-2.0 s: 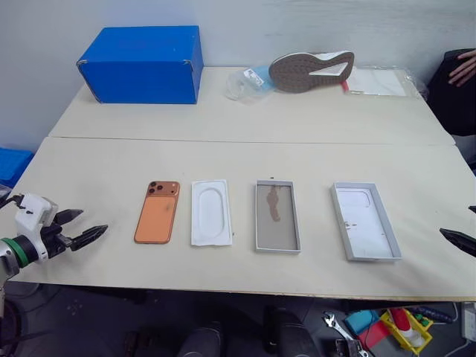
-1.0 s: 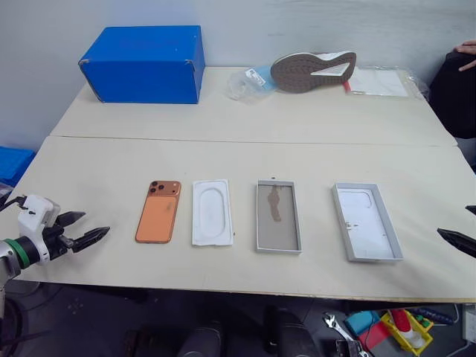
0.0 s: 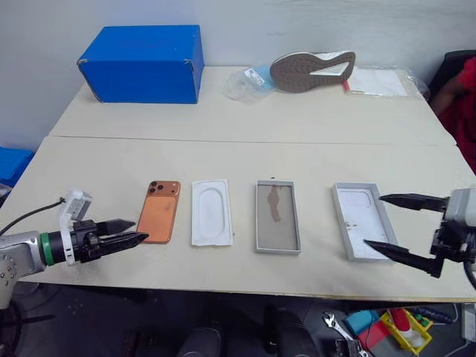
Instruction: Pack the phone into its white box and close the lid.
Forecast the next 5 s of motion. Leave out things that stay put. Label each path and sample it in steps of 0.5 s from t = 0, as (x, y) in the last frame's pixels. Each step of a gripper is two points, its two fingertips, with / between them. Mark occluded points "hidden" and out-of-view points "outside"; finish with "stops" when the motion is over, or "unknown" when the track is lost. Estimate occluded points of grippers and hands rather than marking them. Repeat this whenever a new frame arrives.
white insert tray: (211, 213) (211, 213) (217, 212) (225, 210) (227, 208) (226, 208) (227, 208) (228, 199) (213, 188) (205, 192) (214, 204)
white box base with grey interior: (277, 216) (277, 216) (280, 217) (283, 217) (284, 217) (283, 217) (284, 217) (287, 217) (284, 217) (280, 218) (265, 221)
left gripper: (149, 235)/(136, 223) (198, 239)/(190, 242) (212, 240)/(205, 243) (222, 239)/(215, 241) (223, 235)/(217, 238) (220, 234)/(213, 237) (237, 231)/(228, 236) (233, 228)/(227, 231) (207, 226)/(203, 228) (196, 231)/(193, 233) (202, 243)/(198, 243)
right gripper: (363, 240)/(379, 198) (320, 259)/(328, 210) (308, 266)/(316, 218) (302, 268)/(309, 221) (300, 269)/(308, 222) (301, 268)/(310, 221) (302, 265)/(311, 219) (302, 266)/(312, 220) (289, 264)/(293, 231) (274, 254)/(277, 250) (260, 259)/(261, 254)

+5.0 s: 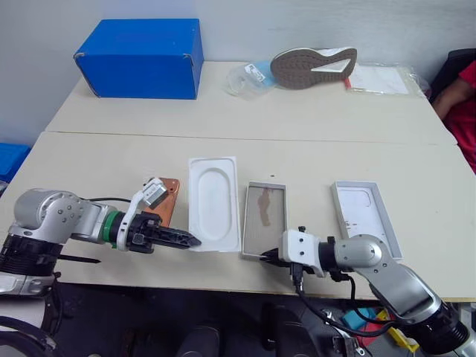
white insert tray: (214, 204) (242, 207) (265, 215) (267, 217) (265, 219) stops
left gripper: (202, 243)/(198, 243) (228, 243)/(224, 244) (252, 247)/(248, 248) (255, 247)/(252, 248) (256, 243)/(250, 245) (244, 238)/(237, 236) (225, 233)/(224, 224) (222, 221)/(221, 215) (218, 208)/(217, 205) (213, 212)/(212, 210) (197, 218)/(195, 215)
right gripper: (260, 259)/(261, 254) (277, 266)/(279, 242) (323, 262)/(331, 234) (328, 269)/(345, 223) (325, 268)/(343, 222) (319, 263)/(335, 218) (304, 247)/(316, 210) (285, 227)/(292, 204) (266, 207)/(268, 199) (255, 212)/(256, 210) (251, 234)/(252, 232)

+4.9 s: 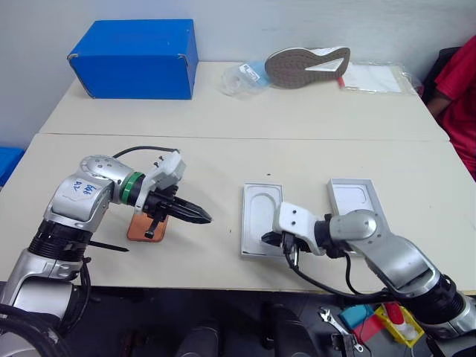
orange phone: (150, 210) (150, 210) (155, 209) (169, 213) (175, 213) (176, 214) (181, 214) (180, 211) (177, 206) (176, 198) (211, 220)
left gripper: (211, 221)/(210, 219) (138, 208)/(135, 199) (135, 215)/(130, 216) (159, 227)/(153, 228) (167, 226)/(158, 229) (175, 224)/(163, 228) (179, 221)/(167, 229) (191, 218)/(181, 224) (189, 221)/(183, 224) (187, 220)/(182, 223) (220, 248)/(214, 249)
right gripper: (261, 239)/(262, 237) (212, 213)/(213, 210) (204, 216)/(205, 214) (194, 228)/(195, 225) (193, 227)/(193, 224) (193, 227)/(193, 224) (199, 223)/(199, 220) (199, 222)/(199, 219) (197, 222)/(197, 219) (214, 203)/(216, 187) (290, 241)/(297, 201)

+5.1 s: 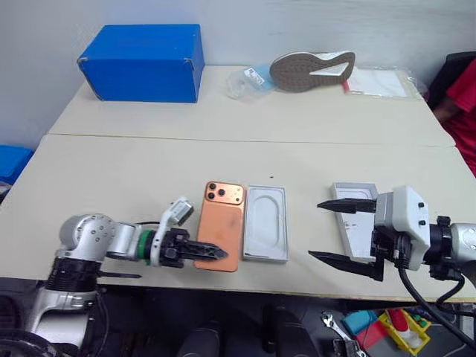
orange phone: (220, 226) (246, 223) (261, 221) (271, 220) (268, 221) (265, 222) (267, 222) (279, 222) (274, 223) stops
left gripper: (228, 255)/(222, 256) (256, 248)/(250, 249) (272, 242)/(266, 244) (288, 238)/(280, 240) (286, 241)/(277, 243) (284, 245)/(274, 246) (285, 247)/(271, 248) (290, 248)/(272, 247) (273, 231)/(264, 230) (219, 234)/(219, 224) (223, 217)/(223, 214)
right gripper: (308, 251)/(317, 206) (310, 252)/(323, 207) (310, 251)/(325, 207) (310, 251)/(327, 207) (308, 251)/(325, 207) (306, 251)/(323, 208) (302, 252)/(319, 210) (301, 250)/(319, 209) (299, 250)/(317, 209) (286, 248)/(297, 214) (277, 234)/(278, 230)

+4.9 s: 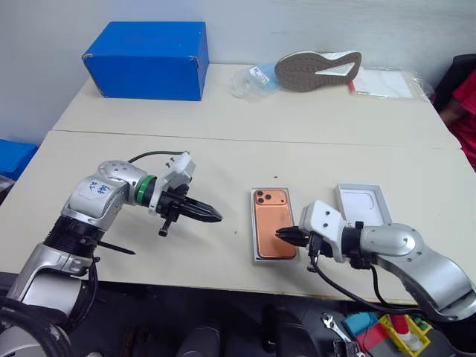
orange phone: (274, 223) (274, 223) (272, 223) (271, 222) (271, 222) (268, 222) (263, 222) (263, 222) (265, 222) (269, 223) (272, 223)
white insert tray: (274, 225) (274, 225) (271, 225) (271, 224) (271, 224) (268, 224) (263, 224) (263, 224) (265, 224) hidden hidden
white box base with grey interior: (274, 225) (274, 225) (272, 225) (271, 224) (271, 224) (269, 224) (264, 224) (264, 224) (266, 224) (269, 224) (273, 224)
white box lid with phone picture: (369, 223) (369, 223) (366, 221) (364, 220) (361, 219) (299, 191) (233, 202) (216, 219) (237, 219) (250, 222) (264, 225)
left gripper: (222, 219)/(222, 217) (228, 207)/(228, 204) (225, 209)/(232, 186) (222, 220)/(229, 187) (218, 226)/(224, 193) (209, 229)/(215, 197) (197, 239)/(201, 208) (192, 237)/(193, 205) (210, 224)/(210, 210) (225, 222)/(224, 213) (239, 220)/(239, 215)
right gripper: (275, 235)/(276, 231) (286, 229)/(286, 227) (332, 223)/(347, 215) (321, 214)/(344, 214) (324, 217)/(335, 213) (277, 180)/(281, 183) (216, 184)/(222, 189) (202, 196)/(208, 199) (228, 194)/(234, 200) (253, 208)/(261, 207) (278, 221)/(289, 214)

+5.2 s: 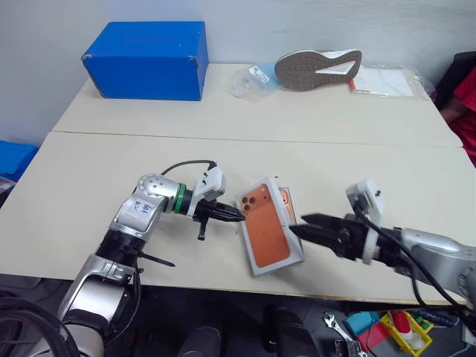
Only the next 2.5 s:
white box lid with phone picture: (269, 226) (272, 228) (274, 228) (280, 227) (281, 224) (283, 222)
left gripper: (245, 219)/(245, 216) (246, 216)/(245, 213) (245, 211)/(245, 209) (248, 202)/(248, 200) (254, 200)/(254, 197) (260, 197)/(259, 195)
right gripper: (289, 227)/(300, 217) (295, 248)/(303, 239) (290, 265)/(294, 259) (285, 277)/(286, 274) (285, 254)/(285, 252) (285, 231)/(285, 229)

